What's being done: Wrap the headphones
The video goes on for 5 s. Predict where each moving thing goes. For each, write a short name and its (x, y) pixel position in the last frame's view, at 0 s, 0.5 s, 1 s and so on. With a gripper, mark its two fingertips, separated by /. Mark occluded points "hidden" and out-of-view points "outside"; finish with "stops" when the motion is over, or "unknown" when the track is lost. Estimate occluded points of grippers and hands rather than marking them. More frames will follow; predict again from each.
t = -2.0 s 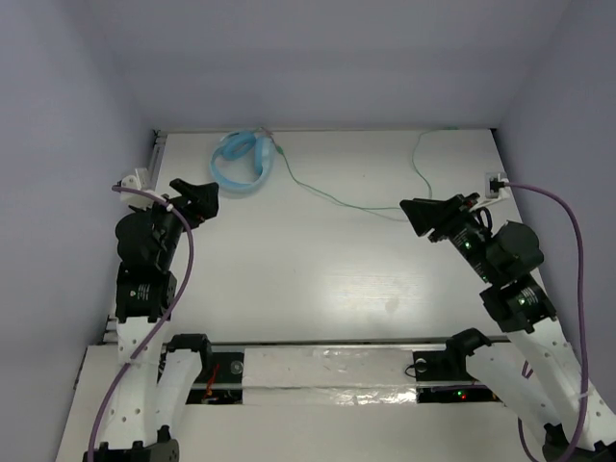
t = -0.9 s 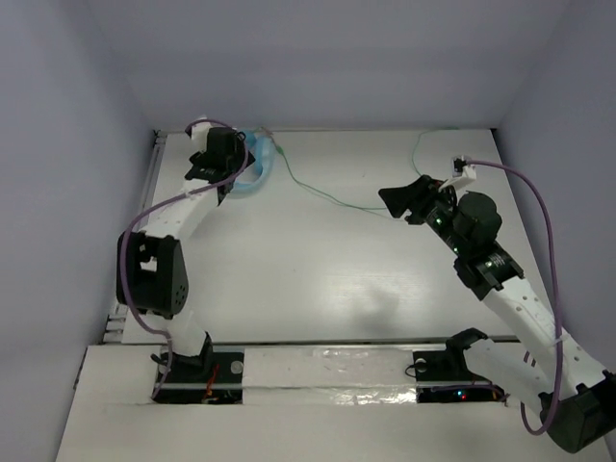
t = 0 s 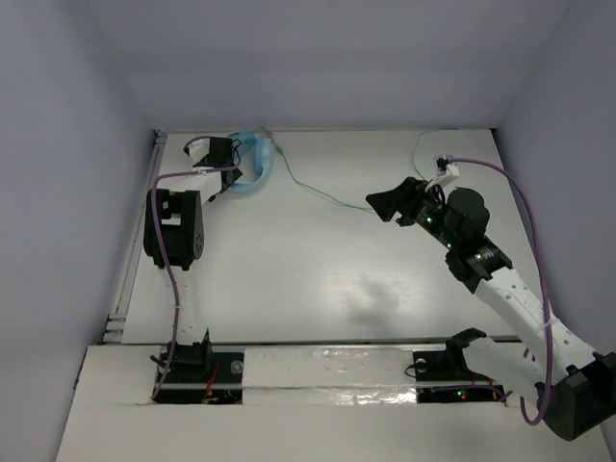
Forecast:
light blue headphones with green cable: (244, 160) (249, 161) (256, 162) (262, 131) (274, 141) (279, 147) (278, 149) (274, 145) (260, 123) (254, 107) (291, 138)
robot's left gripper: (213, 194)/(230, 180) (219, 187)/(232, 178) (225, 182)/(227, 181) (219, 145)/(222, 144) (237, 149)/(240, 148) (244, 146)/(246, 146) (246, 146)/(249, 146) (252, 144)/(254, 144) (253, 120)/(254, 119) (241, 125)/(242, 122) (243, 158)/(246, 157)
robot's right gripper: (367, 196)/(383, 196) (367, 196)/(384, 196) (381, 196)/(390, 196) (358, 198)/(371, 195) (338, 209)/(357, 195) (328, 213)/(347, 198) (327, 212)/(339, 204) (320, 207)/(333, 199) (314, 216)/(319, 212) (294, 265)/(294, 265) (303, 296)/(303, 296)

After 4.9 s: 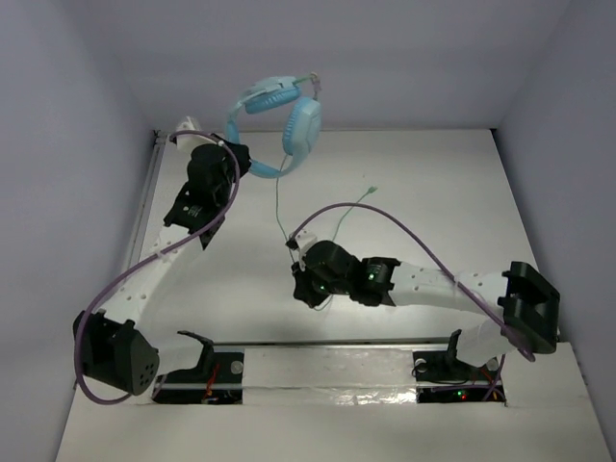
light blue headphones with green cable: (279, 123) (322, 178) (335, 223) (332, 242) (331, 244) (328, 237) (327, 221) (328, 209) (323, 185) (312, 157) (299, 137)
robot's left gripper: (241, 148)/(243, 146) (273, 183)/(277, 183) (291, 205)/(295, 206) (288, 222)/(292, 223) (295, 222)/(298, 224) (288, 208)/(291, 210) (295, 198)/(298, 199) (302, 188)/(304, 190) (299, 167)/(302, 168) (296, 150)/(298, 150) (258, 134)/(260, 133)
robot's right gripper: (295, 293)/(295, 293) (324, 267)/(324, 267) (353, 234)/(353, 234) (375, 199)/(375, 199) (371, 193)/(371, 193) (370, 204)/(370, 204) (361, 206)/(361, 206) (338, 209)/(344, 206) (318, 223)/(327, 219) (307, 235)/(316, 228) (294, 267)/(295, 266)

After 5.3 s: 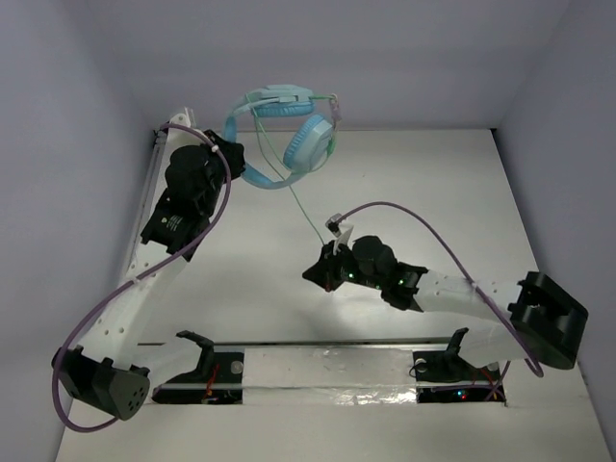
light blue headphones with green cable: (286, 132) (291, 170) (316, 204) (326, 237) (323, 234) (319, 191) (316, 167) (306, 146) (294, 131) (274, 130) (270, 146)
robot's left gripper: (236, 146)/(239, 144) (238, 177)/(242, 176) (273, 199)/(277, 199) (282, 220)/(285, 221) (278, 216)/(282, 217) (274, 190)/(278, 190) (279, 153)/(282, 153) (274, 148)/(277, 148) (265, 135)/(267, 135) (234, 129)/(236, 128) (219, 162)/(223, 160)
robot's right gripper: (302, 275)/(302, 275) (314, 257)/(314, 257) (330, 239)/(330, 239) (337, 218)/(343, 214) (366, 242)/(366, 242) (336, 283)/(357, 278) (313, 268)/(334, 264) (312, 272)/(328, 268) (321, 290)/(323, 289) (304, 321)/(304, 321) (316, 287)/(316, 287)

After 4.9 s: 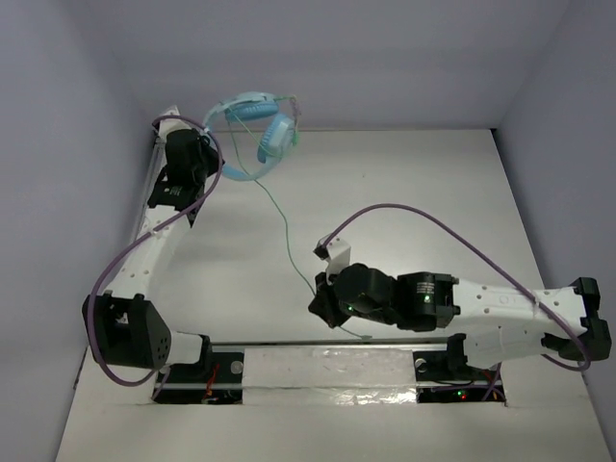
light blue headphones with green cable: (258, 132) (299, 184) (322, 232) (329, 253) (331, 260) (325, 243) (325, 225) (326, 208) (326, 192) (324, 184) (324, 191)
robot's left gripper: (212, 154)/(216, 152) (252, 188)/(256, 187) (282, 219)/(285, 220) (287, 235)/(291, 236) (294, 236)/(297, 238) (288, 215)/(291, 216) (285, 201)/(288, 202) (292, 186)/(295, 187) (295, 174)/(298, 175) (278, 176)/(281, 175) (282, 195)/(286, 194)
robot's right gripper: (311, 304)/(311, 304) (329, 259)/(329, 259) (339, 235)/(339, 235) (350, 209)/(350, 209) (353, 201)/(353, 201) (363, 209)/(363, 209) (358, 214)/(358, 214) (348, 209)/(350, 209) (336, 217)/(336, 217) (327, 237)/(327, 237) (324, 245)/(324, 245)

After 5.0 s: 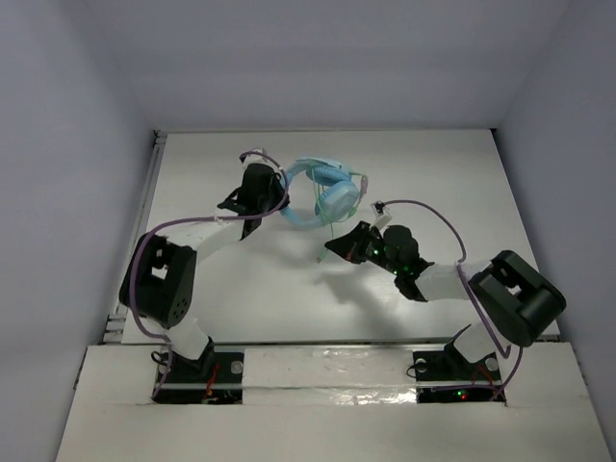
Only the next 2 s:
robot's left gripper: (282, 195)/(286, 194) (289, 199)/(292, 198) (281, 187)/(296, 184) (267, 169)/(298, 162) (217, 161)/(253, 150)
robot's right gripper: (324, 245)/(324, 245) (325, 247)/(332, 250) (370, 225)/(370, 225) (402, 204)/(410, 205) (456, 203)/(479, 211)

